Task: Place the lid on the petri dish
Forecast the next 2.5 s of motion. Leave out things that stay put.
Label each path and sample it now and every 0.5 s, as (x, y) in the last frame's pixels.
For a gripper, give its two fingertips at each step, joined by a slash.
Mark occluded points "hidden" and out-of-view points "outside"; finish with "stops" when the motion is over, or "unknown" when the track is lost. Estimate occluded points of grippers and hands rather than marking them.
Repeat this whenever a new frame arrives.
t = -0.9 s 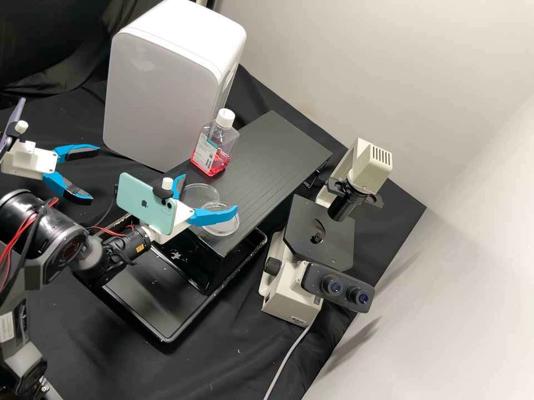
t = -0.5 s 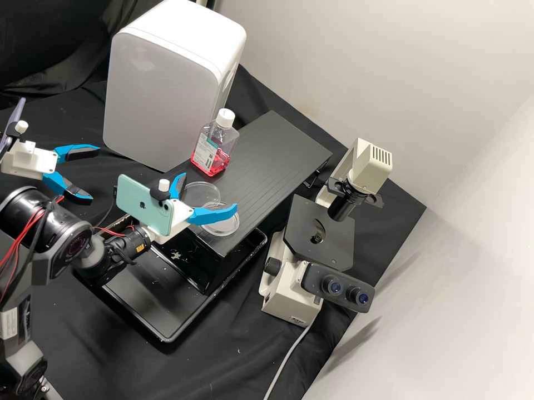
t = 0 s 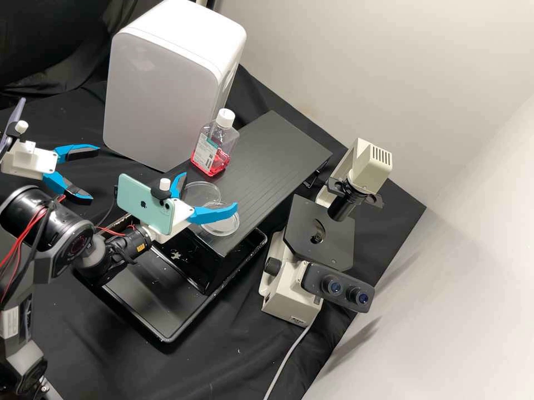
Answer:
robot's right gripper: (226, 205)/(197, 187) (225, 204)/(196, 186) (235, 215)/(188, 184) (236, 215)/(190, 182) (229, 202)/(180, 172) (222, 205)/(174, 177)

